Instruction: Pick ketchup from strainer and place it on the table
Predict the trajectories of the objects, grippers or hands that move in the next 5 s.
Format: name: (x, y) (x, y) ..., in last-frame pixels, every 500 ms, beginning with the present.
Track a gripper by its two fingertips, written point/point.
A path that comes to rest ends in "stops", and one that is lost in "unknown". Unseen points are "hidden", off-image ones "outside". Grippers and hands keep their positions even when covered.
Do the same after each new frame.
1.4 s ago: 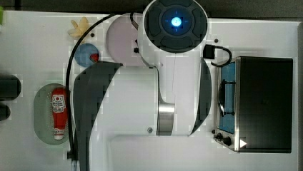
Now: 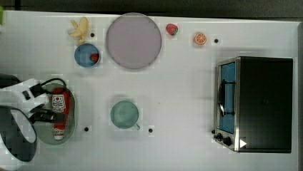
red ketchup bottle: (60, 112) (60, 112) (60, 112) (59, 112) (57, 112) (55, 110) (67, 99) (88, 81) hidden hidden hidden
gripper: (59, 116)/(32, 110) (51, 113)/(25, 112) (55, 111)/(30, 112) (68, 119)/(46, 118) (70, 115)/(50, 114) (62, 114)/(48, 114) (56, 106)/(40, 103) (76, 90)/(58, 83) (142, 83)/(130, 72) (174, 99)/(165, 87) (168, 112)/(156, 96)

